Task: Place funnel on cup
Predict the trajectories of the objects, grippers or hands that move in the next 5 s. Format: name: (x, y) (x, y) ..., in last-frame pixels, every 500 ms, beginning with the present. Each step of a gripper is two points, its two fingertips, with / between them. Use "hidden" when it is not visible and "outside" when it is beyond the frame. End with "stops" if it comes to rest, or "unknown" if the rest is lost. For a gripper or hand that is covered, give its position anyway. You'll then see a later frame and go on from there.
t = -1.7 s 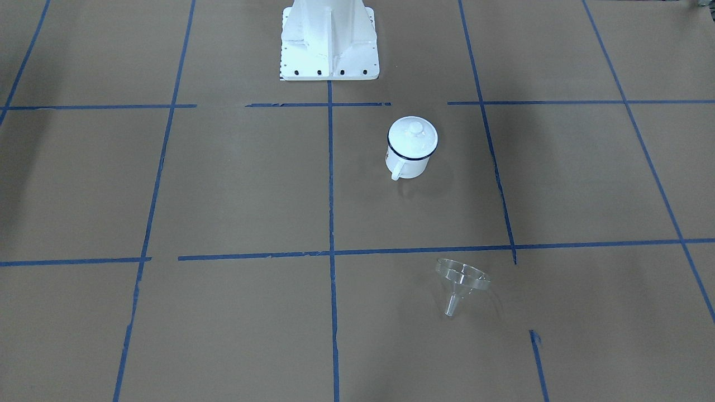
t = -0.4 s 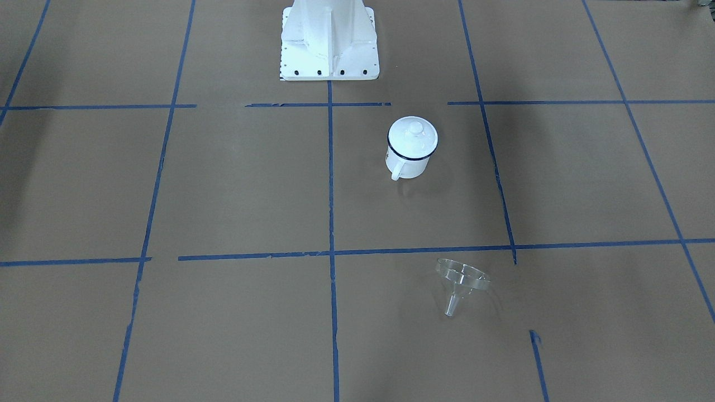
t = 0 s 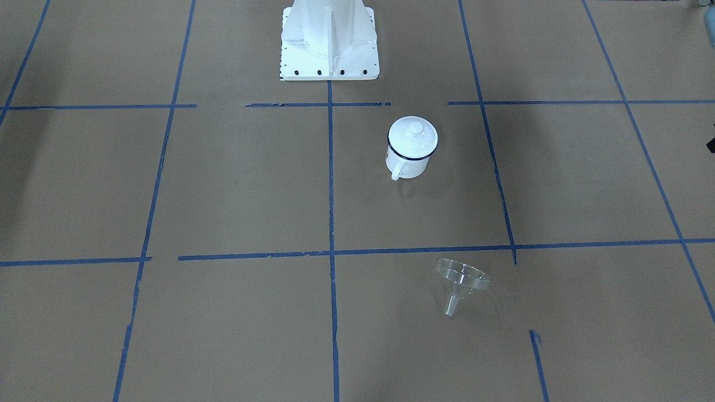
white round lid: (412, 135) (412, 135) (412, 135) (412, 135) (412, 135) (413, 136) (418, 137) (440, 133) (462, 129) (477, 129) (473, 139)
robot's left gripper: outside/(710, 150) (673, 165)/(635, 168) (571, 163)/(533, 166) (477, 139)/(439, 148) (440, 127)/(407, 137) (432, 125)/(404, 134) (424, 129)/(410, 133) (428, 122)/(414, 126) (465, 112)/(451, 116) (491, 121)/(477, 124) (480, 139)/(467, 143)

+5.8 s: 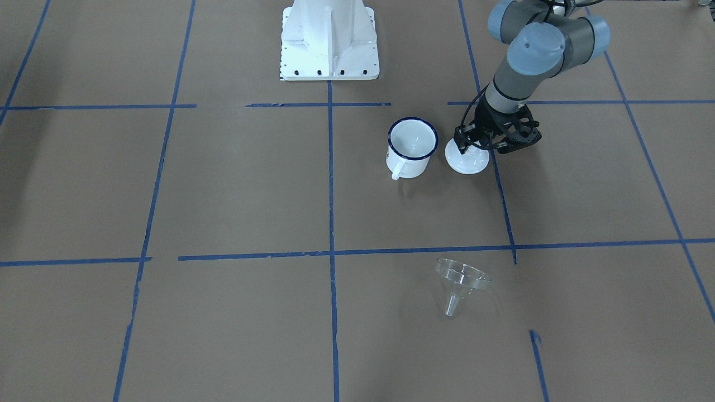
clear plastic funnel: (459, 281) (459, 281) (459, 281) (459, 281) (459, 281) (460, 280) (460, 279) (459, 238) (456, 170) (441, 152) (424, 141)
robot's left gripper: (479, 146)/(461, 152) (493, 144)/(461, 154) (488, 192)/(469, 213) (486, 260)/(489, 286) (476, 280)/(483, 305) (472, 292)/(475, 307) (468, 297)/(469, 298) (459, 266)/(459, 267) (448, 187)/(448, 188) (432, 148)/(431, 149) (415, 142)/(414, 144)

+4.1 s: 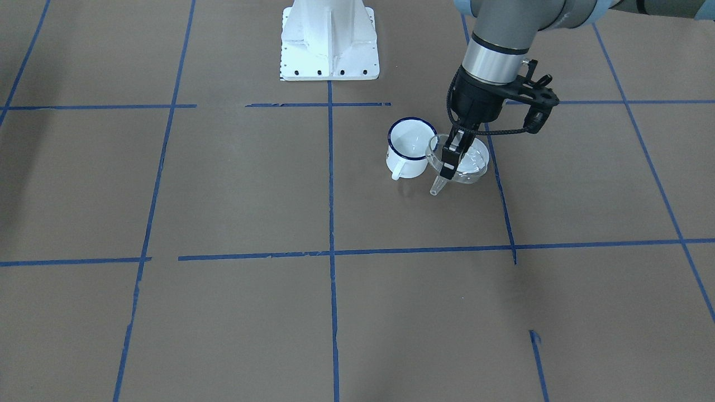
clear plastic funnel: (456, 161) (439, 150) (422, 140) (415, 136) stops
robot's left gripper: (447, 179)/(446, 180) (429, 146)/(428, 148) (413, 143)/(412, 144) (408, 146)/(407, 147) (404, 147)/(403, 149) (403, 149)/(402, 150) (402, 152)/(401, 153) (410, 142)/(392, 162) (442, 134)/(410, 157) (545, 146)/(501, 160) (707, 161)/(654, 164)

